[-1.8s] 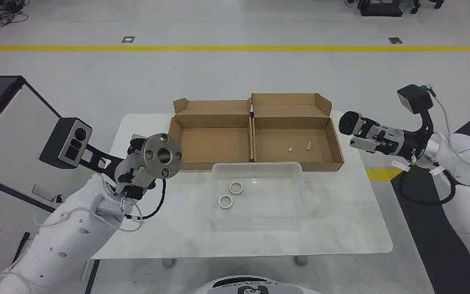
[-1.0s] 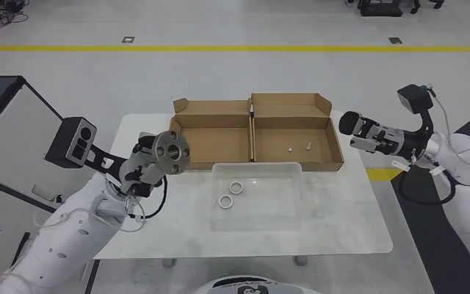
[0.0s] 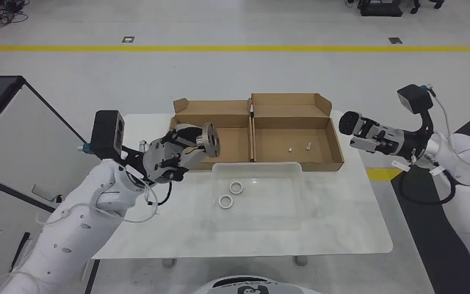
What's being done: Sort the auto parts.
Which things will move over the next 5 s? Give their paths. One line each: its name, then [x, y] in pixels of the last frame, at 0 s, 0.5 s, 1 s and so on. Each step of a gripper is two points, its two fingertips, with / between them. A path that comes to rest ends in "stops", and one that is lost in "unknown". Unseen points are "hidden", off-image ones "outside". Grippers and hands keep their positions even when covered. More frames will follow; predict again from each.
metal flange with holes: [209, 140] [242, 119] [258, 107] [245, 127] [240, 133] [234, 138] [228, 144] stops
robot's left gripper: [205, 132]/[206, 145] [238, 118]/[240, 129] [255, 102]/[257, 110] [243, 124]/[244, 130] [241, 126]/[243, 132] [235, 130]/[236, 136] [231, 137]/[231, 143] [229, 139]/[229, 146] [230, 114]/[232, 149] [237, 108]/[232, 145] [250, 121]/[244, 161]

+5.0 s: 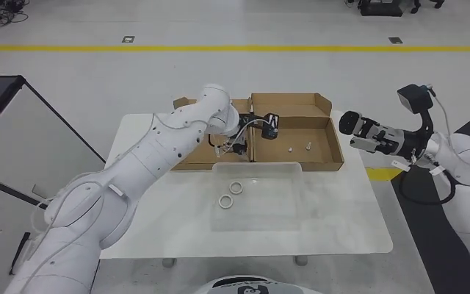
robot's left gripper: [250, 121]/[244, 161] [249, 139]/[243, 184] [250, 151]/[245, 196] [252, 161]/[249, 200] [245, 171]/[242, 200] [243, 177]/[241, 194] [240, 179]/[239, 194] [237, 177]/[236, 191] [239, 180]/[238, 197] stops

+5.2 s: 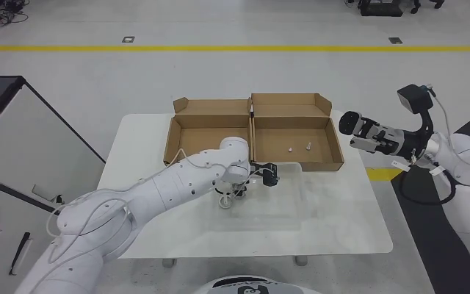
white ring: [239, 191] [240, 192] [241, 193] [242, 193] [245, 191] [253, 185] [257, 179] [248, 164] [233, 161] [218, 171] [210, 173]
robot's left gripper: [240, 180]/[240, 196] [243, 181]/[241, 195] [241, 181]/[241, 195] [241, 182]/[240, 195] [242, 187]/[242, 187] [251, 177]/[251, 178] [265, 173]/[265, 174] [250, 161]/[250, 162] [237, 138]/[237, 139] [236, 147]/[236, 148] [213, 157]/[213, 159]

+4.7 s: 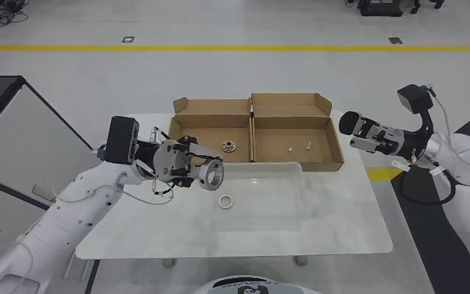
white ring: [211, 174] [209, 172] [206, 171] [180, 161] [146, 148] [167, 154] [144, 147] [134, 138] [149, 134] [145, 123] [196, 99]
robot's left gripper: [219, 161]/[218, 162] [211, 155]/[211, 156] [211, 155]/[211, 156] [199, 148]/[199, 149] [145, 127]/[144, 128] [189, 138]/[189, 140] [142, 124]/[142, 126] [173, 124]/[173, 125] [147, 113]/[147, 114] [143, 108]/[142, 110] [203, 99]/[203, 100]

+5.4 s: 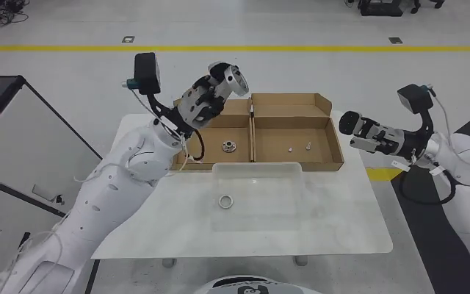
white ring: [237, 81] [241, 96] [232, 123] [226, 128] [215, 135] [213, 141] [212, 146] [213, 148] [213, 148] hidden hidden
robot's left gripper: [237, 70]/[237, 71] [238, 93]/[238, 94] [232, 117]/[232, 117] [224, 123]/[225, 123] [214, 129]/[214, 130] [211, 138]/[212, 139] [210, 130]/[213, 151] [216, 106]/[223, 141] [235, 111]/[236, 150] [248, 134]/[243, 178] [249, 158]/[237, 203]

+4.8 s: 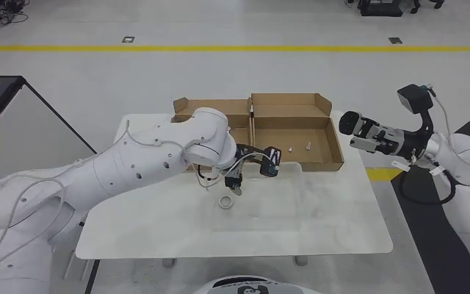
white ring: [225, 201] [225, 201] [225, 201] [225, 201] [225, 201] [227, 201] [227, 200] [228, 200] [230, 201] [236, 196] [243, 188]
robot's left gripper: [248, 151]/[237, 196] [247, 171]/[239, 204] [240, 179]/[235, 204] [235, 181]/[230, 205] [232, 185]/[226, 208] [234, 185]/[229, 204] [235, 181]/[230, 199] [232, 184]/[228, 201] [237, 186]/[232, 202] [234, 187]/[230, 201] [233, 194]/[233, 195]

